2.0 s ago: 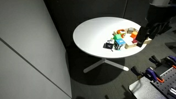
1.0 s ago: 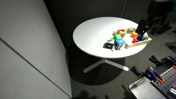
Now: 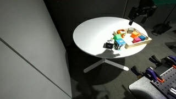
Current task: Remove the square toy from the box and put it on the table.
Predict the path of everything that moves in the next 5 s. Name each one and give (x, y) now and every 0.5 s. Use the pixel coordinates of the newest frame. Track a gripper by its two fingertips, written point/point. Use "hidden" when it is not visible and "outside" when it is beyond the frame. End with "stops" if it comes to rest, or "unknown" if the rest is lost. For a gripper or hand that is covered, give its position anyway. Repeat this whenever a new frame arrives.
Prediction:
black robot gripper: (130, 25)/(142, 23) (132, 24)/(144, 23) (133, 23)/(145, 23) (134, 21)/(146, 20) (135, 19)/(145, 18) (135, 19)/(145, 18) (134, 20)/(143, 18) (131, 21)/(140, 20) (126, 24)/(135, 22) (122, 27)/(130, 25) (120, 30)/(128, 28)

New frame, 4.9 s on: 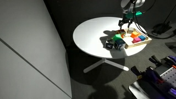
orange multicolored soft cube: (121, 33) (121, 33) (121, 33) (121, 33) (119, 30) (117, 27) (114, 28) (113, 31) (112, 33) (111, 35) (111, 35)
black robot gripper: (121, 29)/(128, 28) (119, 31)/(127, 30) (118, 32)/(125, 31) (119, 32)/(124, 31) (118, 28)/(122, 28) (116, 25)/(119, 25) (113, 26)/(116, 25) (112, 28)/(115, 28) (112, 28)/(117, 27) (111, 27)/(118, 27) (115, 27)/(122, 26)

